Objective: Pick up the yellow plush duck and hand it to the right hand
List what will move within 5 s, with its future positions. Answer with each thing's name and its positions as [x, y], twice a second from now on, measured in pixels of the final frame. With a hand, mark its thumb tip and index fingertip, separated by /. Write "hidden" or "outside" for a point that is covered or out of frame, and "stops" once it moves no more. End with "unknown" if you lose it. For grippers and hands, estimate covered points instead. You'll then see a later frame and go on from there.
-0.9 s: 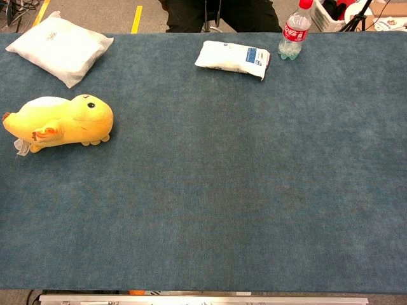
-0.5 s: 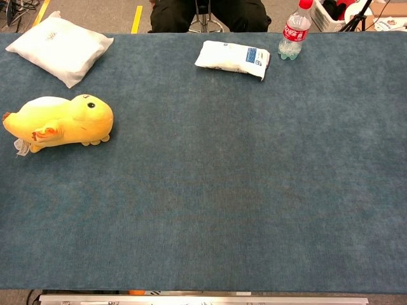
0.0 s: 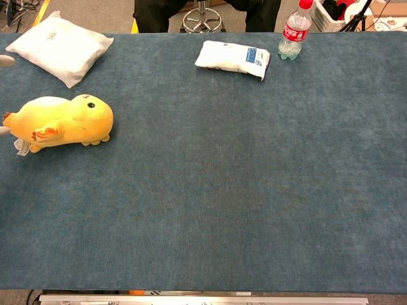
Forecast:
yellow plush duck: [62, 122] [62, 122] [65, 122] [76, 121] [88, 102] [109, 86] [131, 76] [145, 72] [154, 72] [173, 68] [226, 57]
left robot hand: [9, 130]/[14, 62] [32, 141]/[43, 84] [49, 143]/[58, 97] [65, 132]/[68, 97] [73, 113]/[74, 75] [93, 100]/[91, 56] [113, 91]/[110, 45] [126, 87]/[121, 43] [127, 89]/[132, 44] [110, 91]/[122, 38] [75, 94]/[81, 32]
right robot hand: outside outside outside outside [406, 81]/[403, 35] [334, 82]/[334, 15] [254, 84]/[249, 0] [209, 86]/[180, 3] [204, 83]/[170, 13] [221, 75]/[191, 10] [277, 69]/[250, 3]

